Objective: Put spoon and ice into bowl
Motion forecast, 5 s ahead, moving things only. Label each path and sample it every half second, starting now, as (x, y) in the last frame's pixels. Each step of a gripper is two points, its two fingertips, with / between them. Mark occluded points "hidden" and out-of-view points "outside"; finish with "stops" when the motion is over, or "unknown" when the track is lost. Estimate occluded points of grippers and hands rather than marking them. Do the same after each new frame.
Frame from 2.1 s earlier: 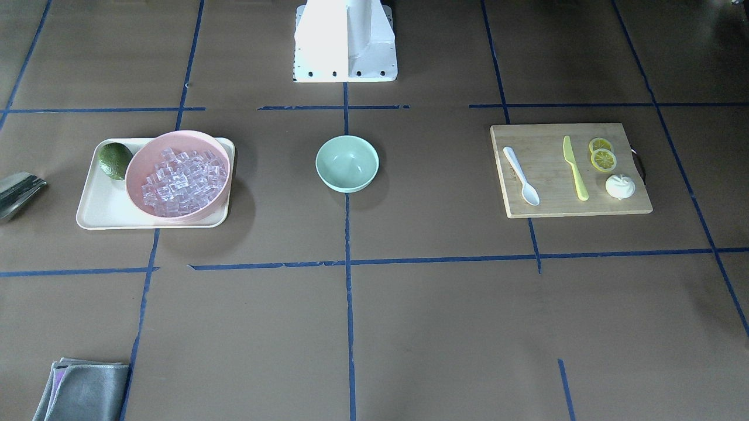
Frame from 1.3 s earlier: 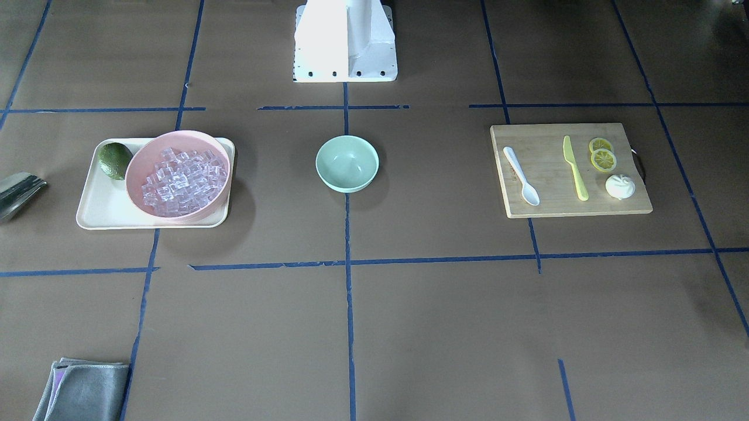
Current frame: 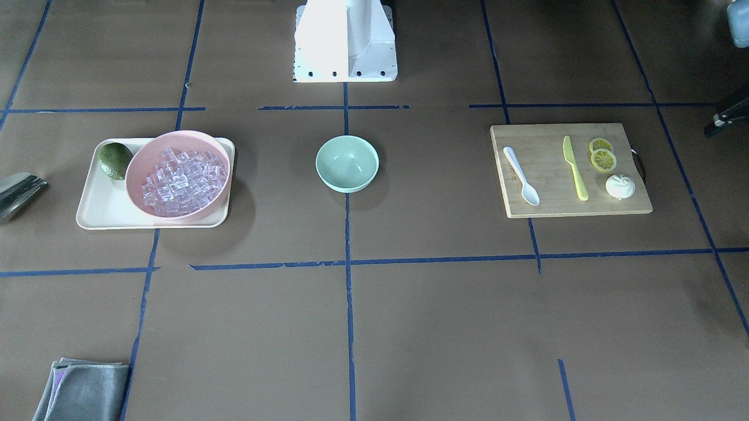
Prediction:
white plastic spoon: (522, 177) (522, 177) (522, 177) (522, 177) (522, 177) (522, 177) (522, 177) (522, 177) (517, 177) (510, 177) (496, 176)
robot's left gripper: (731, 155)/(689, 141) (642, 152)/(601, 153) (570, 154)/(532, 160) (545, 161)/(507, 166) (541, 166)/(505, 172) (535, 173)/(503, 178) (532, 175)/(507, 179) (531, 175)/(509, 179) (525, 177)/(515, 179) (519, 175)/(513, 176) (494, 174)/(487, 175)

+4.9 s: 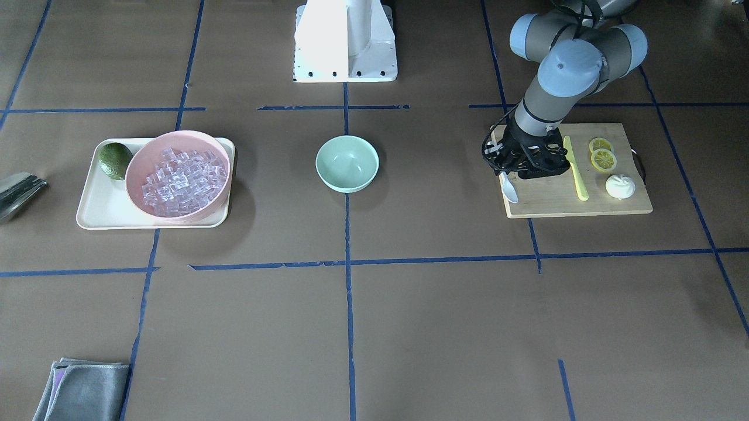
white plastic spoon: (504, 178) (459, 169) (421, 163) (397, 160) (373, 158) (355, 156) stops
robot's left gripper: (503, 174)/(496, 175) (448, 166)/(440, 166) (404, 156)/(397, 153) (374, 142)/(368, 138) (357, 149)/(350, 145) (371, 158)/(338, 142) (423, 172)/(384, 154) (574, 202)/(527, 182) (748, 178)/(697, 171) outside outside
robot's right gripper: outside outside outside outside outside outside outside outside outside outside (38, 151)/outside

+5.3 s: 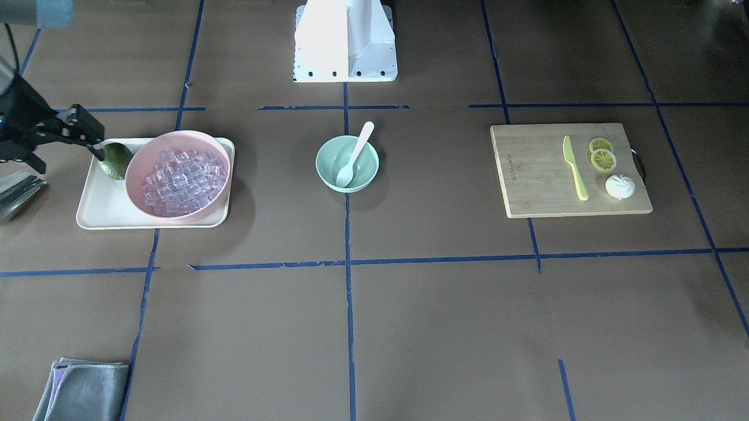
clear ice cube: (179, 180) (179, 180) (179, 180) (179, 180) (185, 178) (202, 172) (227, 166) (308, 157) (339, 161) (342, 169) (337, 175)
robot's right gripper: (123, 160)/(69, 173) (184, 166)/(136, 180) (201, 171)/(159, 184) (197, 174)/(163, 185) (185, 181)/(173, 185) (185, 181)/(172, 184) (233, 170)/(220, 172) (315, 158)/(303, 158) (352, 168)/(341, 165) (348, 172)/(337, 168) (355, 172)/(339, 167)

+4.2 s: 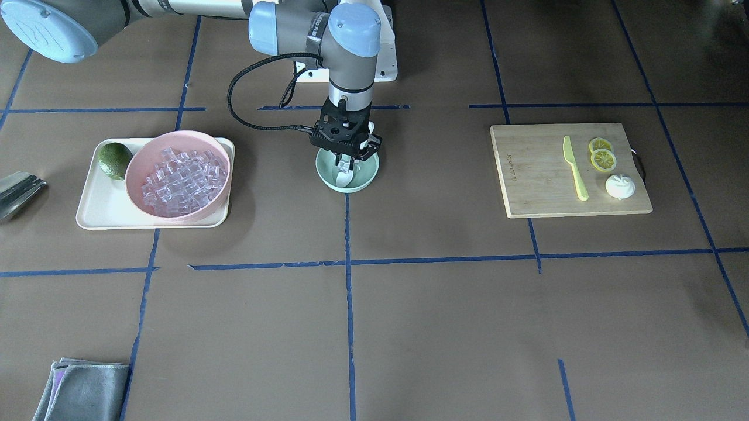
clear ice cube: (344, 165) (340, 171) (336, 178) stops
robot's right gripper: (351, 171)/(339, 168) (350, 171)/(337, 167) (359, 172)/(339, 167) (356, 183)/(313, 174) (255, 191)/(201, 189) (101, 192)/(36, 200) outside outside outside stops

